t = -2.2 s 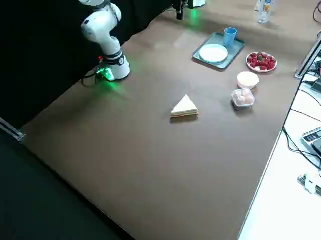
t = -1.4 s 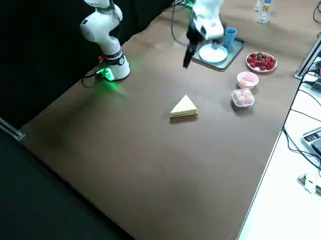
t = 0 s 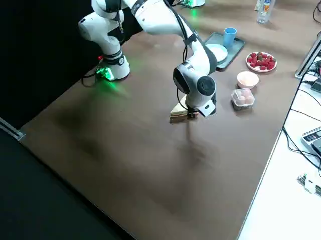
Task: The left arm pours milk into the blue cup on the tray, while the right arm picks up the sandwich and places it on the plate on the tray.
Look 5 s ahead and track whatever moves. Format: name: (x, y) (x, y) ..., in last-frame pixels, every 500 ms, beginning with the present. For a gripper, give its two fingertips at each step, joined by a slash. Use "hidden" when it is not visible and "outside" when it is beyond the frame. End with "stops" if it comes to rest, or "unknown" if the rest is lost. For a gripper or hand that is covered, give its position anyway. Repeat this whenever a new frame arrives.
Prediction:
triangular sandwich: (184, 108) (183, 104) (190, 89) (209, 57) (216, 43) (215, 46) (216, 50) stops
robot's left gripper: outside outside outside outside outside outside outside/(273, 1) outside/(270, 2) (255, 1)/(264, 4) (256, 2)/(266, 5) (257, 4)/(267, 6)
robot's right gripper: (190, 115)/(190, 101) (190, 111)/(190, 106) (193, 92)/(193, 88) (213, 54)/(214, 52) (223, 43)/(224, 41) (221, 49)/(222, 48) (221, 51)/(223, 48) (219, 53)/(223, 45) (215, 59)/(219, 48) (212, 44)/(216, 33) (208, 28)/(213, 18)

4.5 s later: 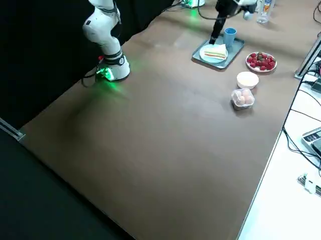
robot's left gripper: (256, 3)/(266, 5) (257, 4)/(267, 6) (256, 3)/(266, 5) (254, 3)/(264, 6) (255, 4)/(265, 6) (256, 6)/(265, 7) (263, 3)/(269, 3) outside outside outside outside
robot's right gripper: (212, 43)/(215, 31) (208, 28)/(213, 17) (198, 28)/(205, 18) (195, 28)/(203, 17) stops

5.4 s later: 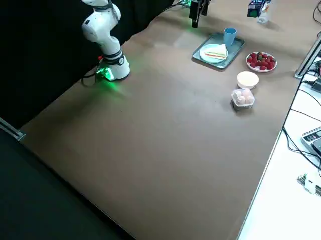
blue and white milk carton: (256, 7) (248, 11) (241, 14) (238, 15) (239, 16) hidden hidden hidden hidden hidden hidden
robot's left gripper: (254, 8)/(261, 9) (248, 13)/(254, 14) (245, 11)/(250, 14) (240, 14)/(245, 16) (242, 15)/(247, 17) (243, 14)/(248, 17) (246, 11)/(251, 14) outside outside outside outside

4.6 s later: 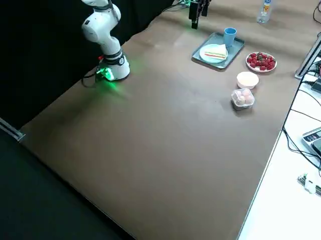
robot's left gripper: outside outside outside outside outside/(262, 1) (256, 1)/(265, 3) (257, 2)/(266, 3) outside outside outside outside

